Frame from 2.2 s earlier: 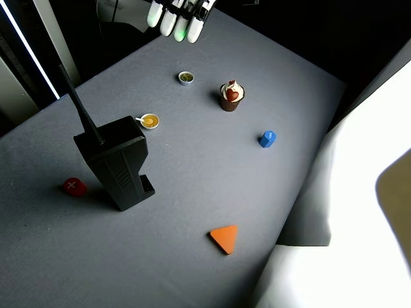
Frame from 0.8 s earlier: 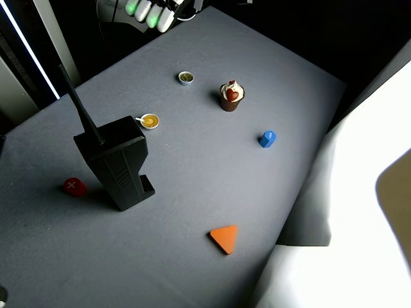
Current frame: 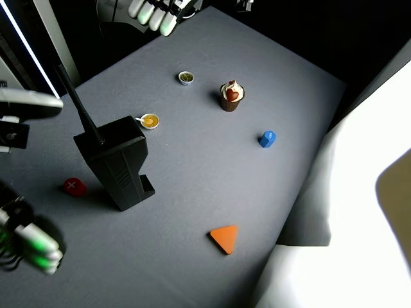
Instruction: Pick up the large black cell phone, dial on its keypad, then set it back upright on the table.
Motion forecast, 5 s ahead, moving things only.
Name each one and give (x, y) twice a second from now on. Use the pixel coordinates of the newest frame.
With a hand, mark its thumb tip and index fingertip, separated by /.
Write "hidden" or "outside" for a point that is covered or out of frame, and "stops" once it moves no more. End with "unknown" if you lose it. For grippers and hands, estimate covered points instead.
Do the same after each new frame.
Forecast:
large black cell phone: (115, 157) (115, 157) (115, 157) (115, 157) (115, 157) (115, 157) (117, 156) (117, 145) (114, 128) (103, 104) (96, 81)
left robot hand: (62, 105)/(57, 247) (77, 95)/(90, 222) (92, 104)/(103, 214) (97, 107)/(108, 219) (102, 116)/(119, 224) (108, 122)/(127, 221) (101, 129)/(142, 196) (95, 123)/(146, 164) (86, 109)/(144, 127) (68, 83)/(135, 88) (54, 56)/(128, 58)
right robot hand: (151, 0)/(132, 16) (151, 0)/(132, 15) (154, 0)/(136, 18) (158, 1)/(141, 27) (160, 3)/(142, 35) (159, 2)/(140, 33) (158, 2)/(138, 32) (156, 2)/(135, 30) (155, 1)/(135, 30) (159, 2)/(141, 34) (164, 7)/(148, 45)

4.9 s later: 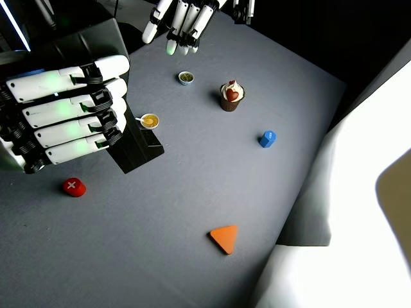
large black cell phone: (97, 85) (94, 65) (92, 51) (93, 48) (90, 47) (88, 40) (89, 43) (91, 55) (97, 86) (96, 109) (95, 122)
left robot hand: (55, 59)/(128, 62) (53, 42)/(130, 42) (51, 27)/(127, 22) (51, 22)/(127, 17) (49, 20)/(126, 14) (47, 11)/(124, 4) (49, 14)/(125, 7) (50, 28)/(127, 25) (57, 59)/(132, 63) (62, 83)/(130, 93) (69, 100)/(129, 118)
right robot hand: (162, 5)/(146, 42) (172, 13)/(157, 53) (181, 18)/(166, 60) (172, 21)/(150, 64) (156, 20)/(130, 60) (162, 20)/(136, 60) (158, 24)/(129, 64) (161, 23)/(134, 63) (173, 7)/(151, 39) (153, 6)/(142, 47) (138, 4)/(151, 67)

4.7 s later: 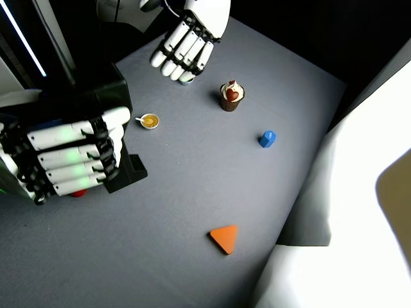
large black cell phone: (94, 118) (96, 124) (99, 136) (103, 143) (104, 146) stops
left robot hand: (66, 95)/(129, 114) (71, 103)/(130, 121) (75, 116)/(132, 138) (80, 124)/(135, 145) (81, 128)/(135, 147) (79, 129)/(132, 146) (78, 130)/(131, 147) (77, 130)/(130, 147) (77, 130)/(129, 147) (77, 129)/(128, 146) (76, 122)/(134, 157)
right robot hand: (143, 8)/(153, 65) (135, 2)/(149, 67) (132, 0)/(137, 64) (131, 0)/(136, 62) (130, 0)/(135, 61) (130, 0)/(134, 60) stops

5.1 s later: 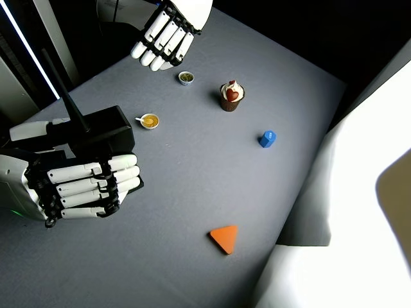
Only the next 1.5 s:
left robot hand: (76, 121)/(136, 159) (77, 102)/(133, 169) (27, 70)/(117, 183) (13, 56)/(103, 178)

